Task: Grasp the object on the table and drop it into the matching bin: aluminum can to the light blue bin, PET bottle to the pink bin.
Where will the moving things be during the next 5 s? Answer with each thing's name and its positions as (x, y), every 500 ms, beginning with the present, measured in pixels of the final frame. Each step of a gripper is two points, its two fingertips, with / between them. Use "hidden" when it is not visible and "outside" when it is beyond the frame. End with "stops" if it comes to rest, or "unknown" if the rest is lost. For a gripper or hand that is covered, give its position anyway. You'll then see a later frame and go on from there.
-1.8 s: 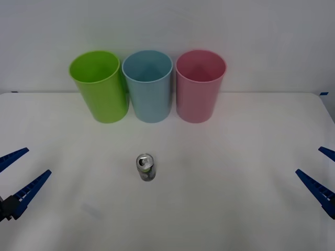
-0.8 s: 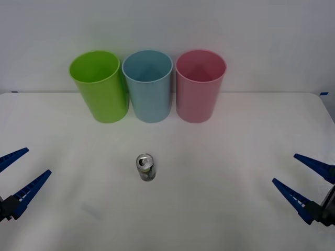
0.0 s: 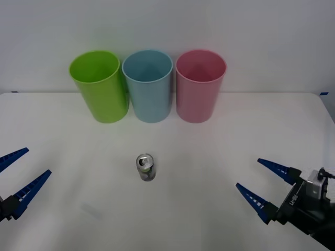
robot's right gripper: (238, 183)/(258, 161) (219, 183)/(240, 157) (197, 182)/(215, 157) (181, 182)/(199, 156) (165, 182)/(182, 156) (152, 181)/(170, 155) (140, 179)/(158, 153) (132, 179)/(150, 153) (129, 178)/(148, 152) (131, 174)/(144, 157) (136, 166)/(138, 163)

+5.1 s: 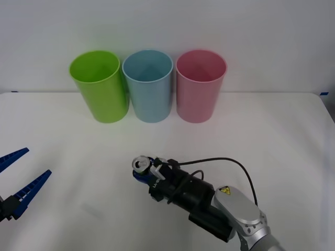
aluminum can: (143, 169) (144, 167) (150, 162) (162, 154) (176, 136) (180, 109) (171, 77) (160, 53) (146, 46) (140, 46) (139, 48)
robot's right gripper: (136, 165)/(138, 163) (136, 164)/(138, 162) (142, 157)/(144, 155) (154, 147)/(156, 145) (167, 130)/(169, 128) (170, 101)/(172, 99) (161, 68)/(164, 66) (152, 43)/(155, 42) (138, 37)/(141, 36) (129, 38)/(132, 37) (131, 36)/(133, 36)

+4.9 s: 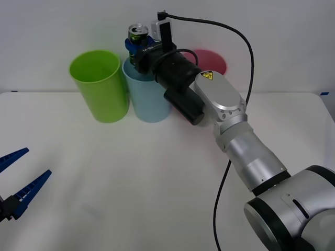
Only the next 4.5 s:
aluminum can: (139, 45) (143, 68) hidden hidden hidden hidden hidden hidden hidden hidden
robot's right gripper: (130, 37)/(133, 36) (128, 38)/(144, 32) (120, 41)/(149, 29) (125, 45)/(155, 31) (141, 72)/(168, 53) (165, 112)/(188, 86) (187, 151)/(205, 120) (205, 176)/(223, 142) (226, 188)/(244, 155) (252, 188)/(273, 159)

